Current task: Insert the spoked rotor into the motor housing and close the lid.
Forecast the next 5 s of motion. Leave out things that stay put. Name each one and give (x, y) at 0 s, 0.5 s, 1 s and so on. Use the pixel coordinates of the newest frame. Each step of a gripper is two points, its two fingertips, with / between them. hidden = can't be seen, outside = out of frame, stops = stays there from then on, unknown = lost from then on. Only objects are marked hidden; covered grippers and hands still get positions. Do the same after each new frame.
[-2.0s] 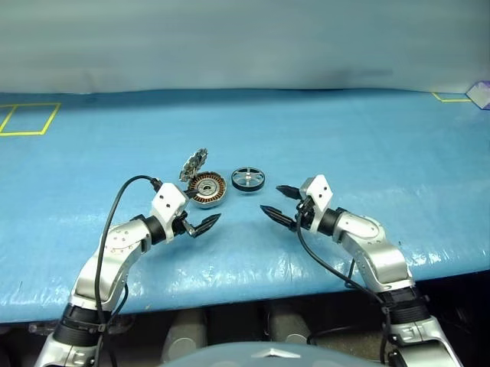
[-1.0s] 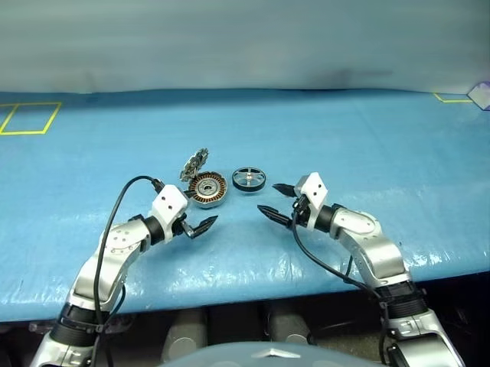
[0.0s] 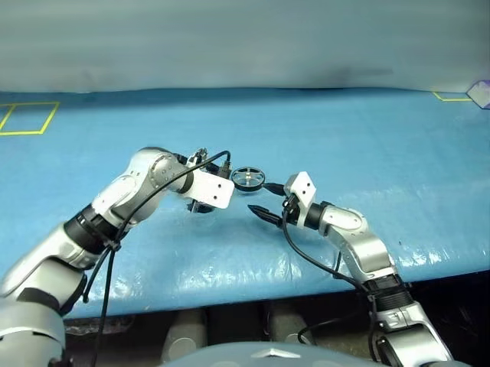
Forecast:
motor housing with lid: (204, 182) (204, 182) (204, 182) (204, 182) (204, 182) (204, 182) (203, 183) (211, 191) (219, 199) (227, 202) (226, 203)
left gripper: (220, 173)/(210, 209) (211, 168)/(189, 196) (212, 172)/(190, 199) (212, 175)/(189, 203) (212, 177)/(189, 206) (213, 179)/(190, 209) (211, 184)/(194, 207) (217, 192)/(198, 215) (222, 198)/(202, 221) (231, 199)/(207, 227) (226, 191)/(198, 229)
right gripper: (261, 185)/(247, 205) (266, 190)/(251, 208) (271, 187)/(254, 205) (275, 187)/(256, 203) (275, 186)/(256, 203) (275, 186)/(256, 203) (275, 186)/(256, 203) (283, 189)/(264, 206) (289, 191)/(269, 209) stops

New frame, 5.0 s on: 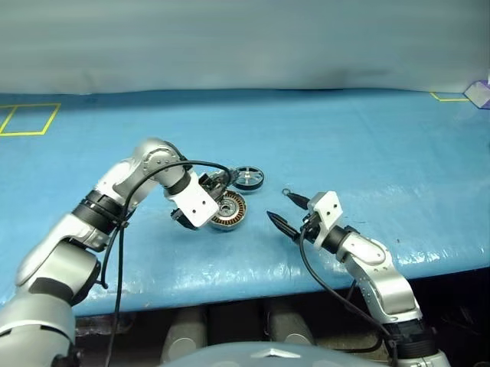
small metal washer: (286, 192) (286, 192) (285, 192) (283, 192) (280, 191) (267, 192) (237, 194) (221, 205) (218, 208) stops
left gripper: (226, 191)/(198, 229) (223, 196)/(214, 234) (219, 202)/(227, 236) (216, 205)/(232, 235) (214, 204)/(230, 234) (208, 204)/(225, 234) (201, 201)/(218, 231) (196, 206)/(215, 233) stops
right gripper: (286, 193)/(266, 211) (287, 191)/(267, 206) (291, 189)/(270, 200) (291, 189)/(271, 196) (286, 188)/(273, 193) (269, 188)/(263, 192) (239, 191)/(235, 197) (225, 200)/(221, 207) (220, 203)/(216, 211) (220, 199)/(211, 213) (221, 199)/(215, 210)

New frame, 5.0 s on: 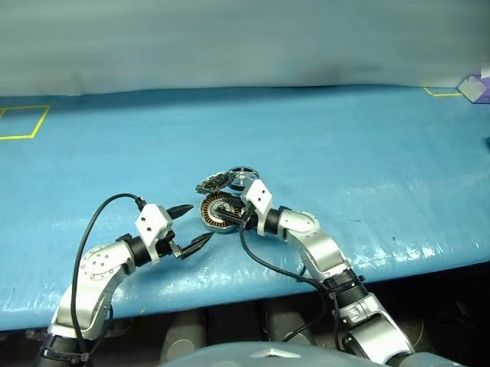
right gripper: (221, 199)/(215, 210) (217, 203)/(216, 207) (218, 202)/(213, 210) (219, 200)/(210, 213) (213, 203)/(211, 206) (217, 201)/(215, 203) (217, 198)/(215, 200) (216, 201)/(214, 203) (216, 200)/(214, 202) (217, 201)/(215, 204) (218, 203)/(216, 206)

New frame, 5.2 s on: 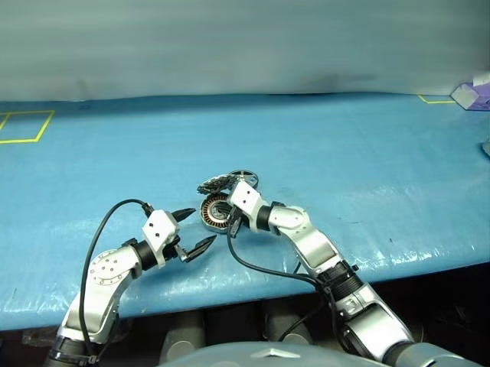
right gripper: (218, 204)/(217, 207) (230, 198)/(228, 201) (248, 182)/(246, 186) (249, 171)/(246, 178) (250, 174)/(248, 182) (251, 177)/(250, 186) (252, 178)/(250, 193) (253, 179)/(250, 200) (255, 174)/(252, 196) (261, 170)/(257, 192) (255, 171)/(252, 194)

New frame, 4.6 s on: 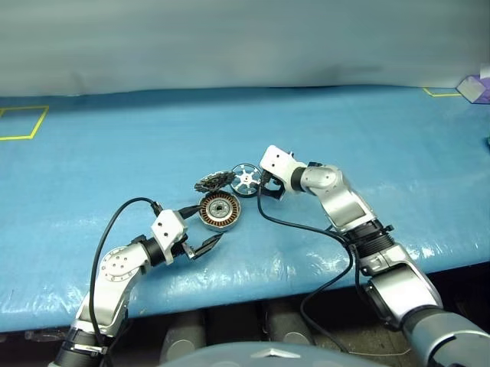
spoked rotor: (246, 180) (244, 180) (244, 181) (243, 185) (247, 180) (264, 184) (252, 191) (236, 196) (231, 198) (226, 202) (222, 205)
right gripper: (262, 169)/(258, 191) (253, 172)/(250, 194) (251, 176)/(248, 198) (246, 181)/(243, 187) (251, 179)/(249, 183) (268, 183)/(265, 187) (258, 191)/(255, 196) (243, 196)/(240, 202) (239, 197)/(236, 203) (237, 195)/(232, 208) (237, 189)/(224, 213)

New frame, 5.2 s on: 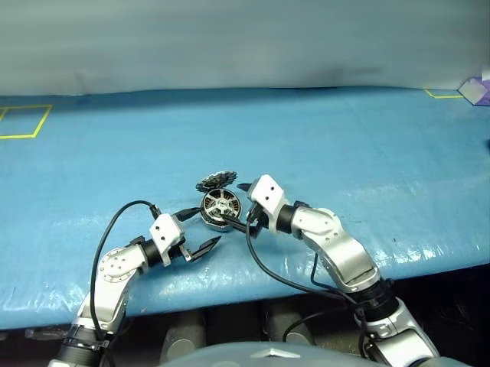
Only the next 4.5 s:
right gripper: (237, 186)/(220, 216) (230, 193)/(217, 213) (223, 197)/(216, 206) (217, 202)/(214, 209) (219, 202)/(215, 209) (214, 206)/(211, 209) (218, 200)/(216, 203) (227, 206)/(224, 212) (232, 202)/(230, 206) (238, 197)/(235, 199)

